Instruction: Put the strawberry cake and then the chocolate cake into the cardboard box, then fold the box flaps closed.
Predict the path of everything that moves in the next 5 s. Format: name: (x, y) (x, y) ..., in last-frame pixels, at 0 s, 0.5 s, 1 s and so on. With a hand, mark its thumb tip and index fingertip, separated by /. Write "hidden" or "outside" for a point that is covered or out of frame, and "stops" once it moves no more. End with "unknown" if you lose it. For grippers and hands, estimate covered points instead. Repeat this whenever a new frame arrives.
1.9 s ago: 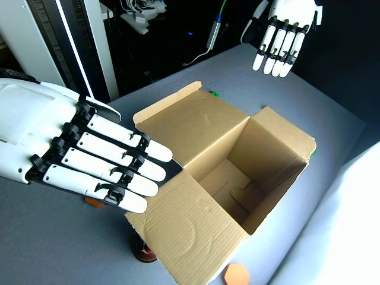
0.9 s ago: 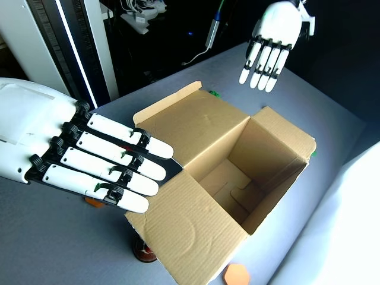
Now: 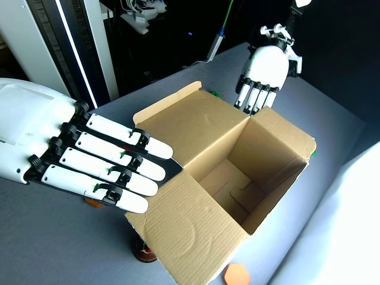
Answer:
right hand: (240, 92)/(235, 112) (248, 105)/(247, 123) (254, 114)/(254, 132) (257, 122)/(258, 138) (264, 130)/(261, 141) (264, 129)/(262, 140) (261, 123)/(258, 134) (263, 116)/(261, 127) (275, 108)/(271, 119) (286, 100)/(282, 111) (291, 100)/(285, 110)

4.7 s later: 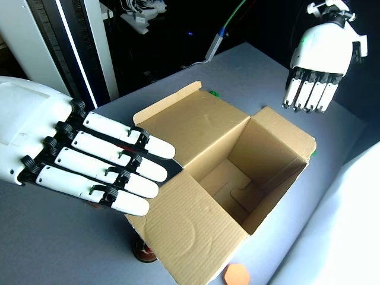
cream and red strawberry cake: hidden hidden hidden hidden hidden (217, 191) (205, 191) stops
left hand: (97, 126)/(172, 153) (93, 131)/(172, 159) (61, 191)/(129, 211) (30, 252)/(86, 264) (30, 266)/(76, 284) (51, 247)/(89, 284) (80, 220)/(134, 274) (123, 217)/(161, 259) (128, 222)/(164, 261) (133, 227)/(167, 263) (137, 231)/(164, 261)
right hand: (291, 97)/(286, 107) (290, 102)/(285, 112) (269, 118)/(263, 129) (248, 135)/(241, 146) (240, 133)/(229, 161) (241, 120)/(224, 175) (255, 96)/(266, 151) (271, 78)/(287, 122) (263, 77)/(280, 117) (255, 75)/(273, 112) (248, 76)/(268, 110)

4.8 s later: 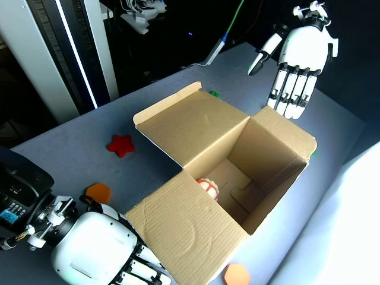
brown chocolate cake: hidden hidden hidden (194, 248) hidden hidden hidden hidden hidden (249, 186) (249, 186)
left hand: (135, 230)/(168, 264) (139, 232)/(159, 257) (133, 264)/(148, 273) (154, 254)/(182, 278) (196, 202)/(228, 236) (236, 151)/(261, 175) (229, 151)/(251, 169) (227, 152)/(254, 170) (219, 153)/(260, 189) (200, 155)/(268, 234) (165, 194)/(225, 269)
right hand: (250, 74)/(269, 109) (246, 79)/(266, 111) (248, 86)/(273, 114) (250, 92)/(279, 117) (250, 93)/(279, 118) (252, 94)/(279, 118) (252, 94)/(279, 118) (252, 94)/(279, 118) (253, 93)/(282, 118) (256, 92)/(288, 119) (256, 88)/(290, 117)

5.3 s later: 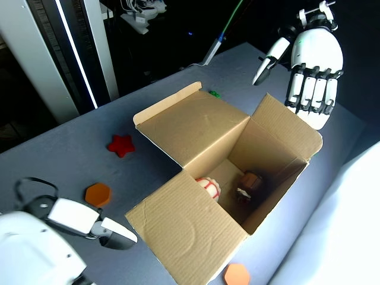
cardboard box: (221, 173) (218, 176) (219, 175) (222, 169) (224, 166) (224, 165) (224, 165) (228, 169) (224, 165) (224, 165) (229, 158)
left hand: (134, 240)/(169, 284) (128, 230)/(157, 279) (138, 190)/(171, 259) (164, 152)/(210, 221) (177, 124)/(237, 176) (180, 123)/(241, 167) (182, 135)/(236, 176) (175, 137)/(225, 170) (178, 140)/(226, 183) (134, 156)/(176, 240) (134, 146)/(175, 225)
right hand: (255, 84)/(289, 115) (236, 86)/(258, 126) (221, 97)/(234, 140) (222, 102)/(234, 145) (228, 102)/(244, 146) (242, 96)/(263, 139) (253, 88)/(274, 126) (222, 82)/(232, 117) (199, 80)/(207, 104) (183, 83)/(196, 104) (187, 73)/(205, 97)

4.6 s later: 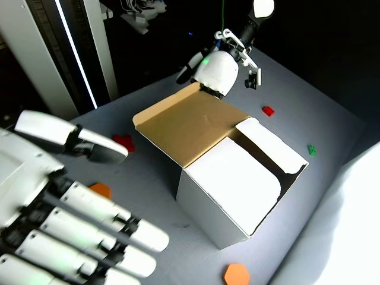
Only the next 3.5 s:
cardboard box: (224, 165) (230, 156) (243, 183) stops
left hand: (125, 154)/(166, 243) (136, 144)/(178, 220) (136, 141)/(179, 212) (137, 137)/(180, 203) (137, 133)/(180, 195) (138, 129)/(181, 186) (137, 131)/(141, 188) (132, 146)/(127, 171)
right hand: (178, 83)/(193, 103) (189, 70)/(208, 95) (218, 87)/(232, 131) (224, 86)/(239, 129) (230, 85)/(246, 127) (236, 84)/(254, 126) (227, 64)/(244, 96) (208, 58)/(216, 67)

